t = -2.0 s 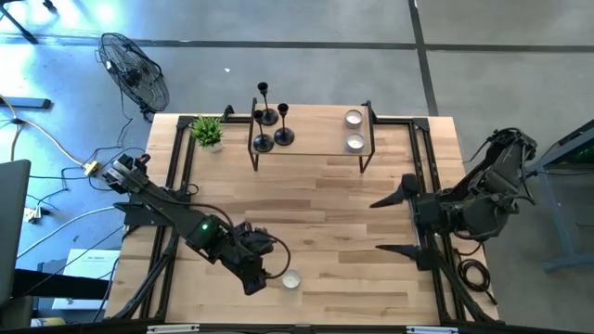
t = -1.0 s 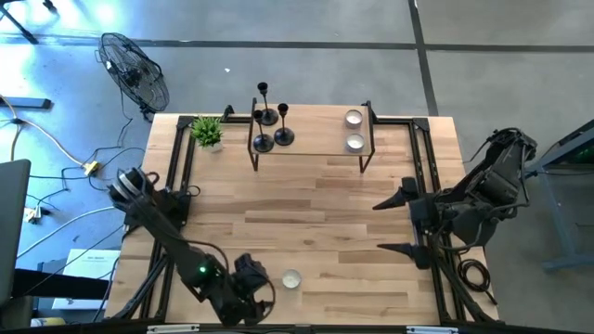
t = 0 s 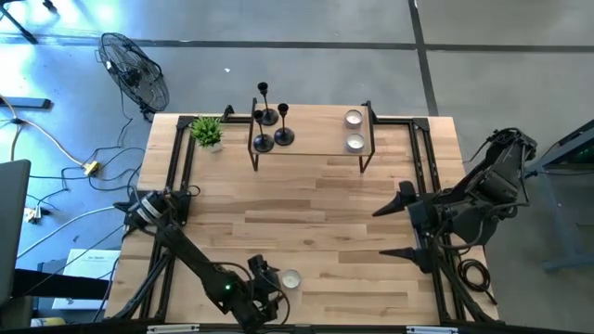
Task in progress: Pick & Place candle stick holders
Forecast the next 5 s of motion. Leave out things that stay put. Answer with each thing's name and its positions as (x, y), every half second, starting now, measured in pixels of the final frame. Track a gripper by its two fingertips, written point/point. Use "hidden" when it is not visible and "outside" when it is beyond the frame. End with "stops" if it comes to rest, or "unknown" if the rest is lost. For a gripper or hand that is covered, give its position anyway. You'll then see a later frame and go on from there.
robot's left gripper: (280, 272)/(286, 295) (280, 271)/(286, 294) (281, 269)/(288, 292) (285, 269)/(292, 291) (289, 269)/(295, 292) (288, 270)/(294, 292) (290, 268)/(297, 290) stops

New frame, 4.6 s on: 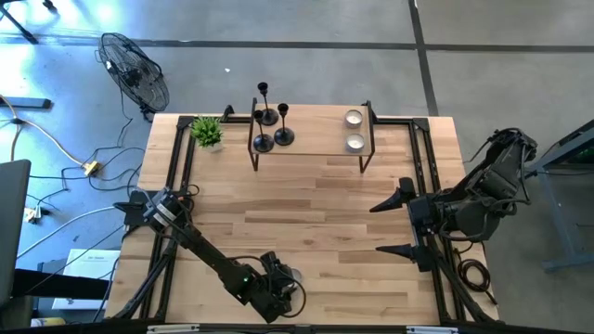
small glass tealight candle holder: (293, 277) (301, 273) (303, 273) stops
robot's left gripper: (291, 270)/(297, 287) (292, 272)/(297, 286) (293, 269)/(298, 284) (295, 267)/(300, 281) (295, 266)/(301, 281) (296, 266)/(301, 281) (296, 265)/(301, 280) (296, 264)/(301, 279) (296, 265)/(301, 280) (290, 285)/(294, 300) (271, 292)/(276, 307)
robot's right gripper: (376, 248)/(370, 212) (376, 248)/(370, 212) (377, 248)/(370, 212) (377, 248)/(370, 212) (376, 248)/(370, 212) (377, 248)/(371, 212) (377, 248)/(370, 212) (376, 248)/(370, 211) (377, 248)/(370, 211) (386, 266)/(372, 230) (376, 282)/(361, 245)

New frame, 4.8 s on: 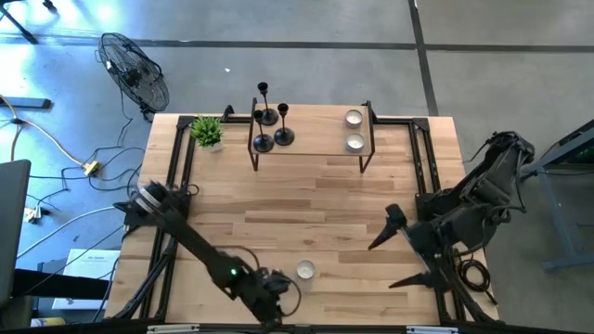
robot's left gripper: (281, 299)/(285, 313) (268, 277)/(269, 293) (241, 219)/(237, 240) (228, 213)/(224, 233) (227, 219)/(222, 238) stops
robot's right gripper: (390, 286)/(370, 250) (360, 256)/(359, 220) (331, 251)/(343, 221) (305, 274)/(317, 246) (310, 288)/(322, 263) (303, 286)/(315, 263) (301, 284)/(314, 263) (300, 282)/(314, 263) (296, 279)/(311, 262) (302, 276)/(318, 258) (301, 266)/(318, 246)

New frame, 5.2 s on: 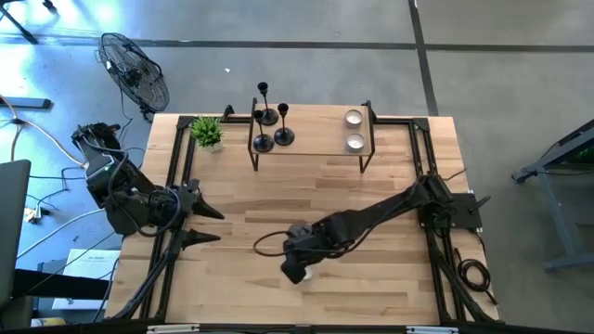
small glass tealight candle holder: (304, 271) (304, 271) (304, 271) hidden hidden hidden hidden hidden hidden hidden (329, 126)
robot's left gripper: (225, 219)/(221, 239) (225, 219)/(221, 238) (226, 219)/(222, 239) (228, 222)/(224, 242) (227, 224)/(224, 243) (226, 228)/(221, 248) (226, 228)/(222, 248) (225, 230)/(221, 249) (225, 230)/(220, 249) (227, 226)/(223, 245) (230, 200)/(231, 219)
robot's right gripper: (293, 269)/(311, 250) (289, 269)/(307, 251) (295, 279)/(312, 261) (298, 279)/(315, 261) (296, 280)/(312, 261) (294, 282)/(309, 262) (297, 280)/(310, 262) (301, 277)/(311, 263) (313, 269)/(325, 254) (321, 219)/(334, 205) (320, 144)/(332, 130)

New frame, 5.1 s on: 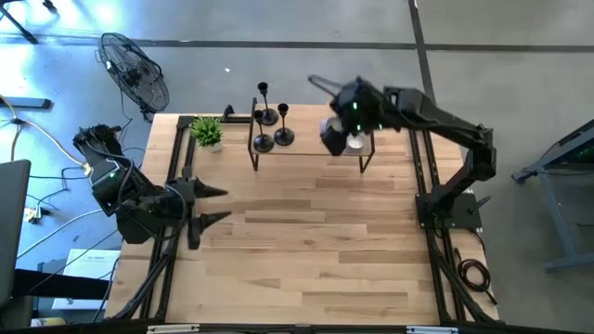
small glass tealight candle holder: (329, 126) (329, 113) (331, 123) stops
robot's left gripper: (229, 194)/(232, 213) (224, 174)/(231, 191) (215, 158)/(226, 175) (206, 137)/(220, 153) (217, 126)/(229, 143) (223, 131)/(234, 148) stops
robot's right gripper: (321, 137)/(333, 123) (324, 121)/(333, 108) (327, 135)/(334, 122) (328, 136)/(336, 123) (328, 137)/(336, 123) (327, 136)/(335, 122) (327, 136)/(335, 122) (325, 140)/(334, 127) (325, 140)/(333, 127) (321, 142)/(330, 127) (326, 135)/(337, 119)

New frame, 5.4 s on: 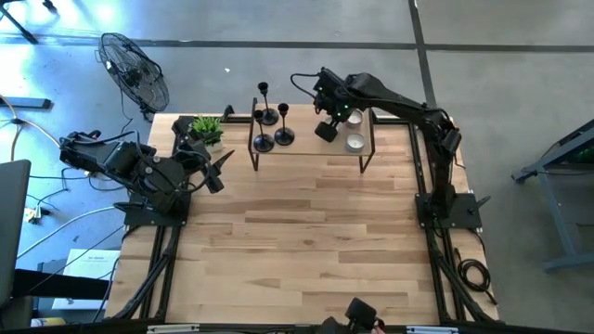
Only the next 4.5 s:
robot's left gripper: (224, 132)/(235, 149) (226, 135)/(236, 153) (229, 138)/(239, 155) (251, 146)/(259, 165) (236, 145)/(238, 171) (226, 146)/(224, 172) (226, 163)/(219, 189) (227, 156)/(224, 176) (228, 166)/(228, 166) (210, 141)/(210, 141)
robot's right gripper: (324, 131)/(335, 114) (317, 114)/(328, 95) (323, 126)/(327, 105) (324, 179)/(309, 153) (317, 171)/(304, 140) (312, 157)/(304, 129) (314, 168)/(304, 139) (312, 170)/(304, 144) (308, 158)/(308, 157) (353, 148)/(353, 148)

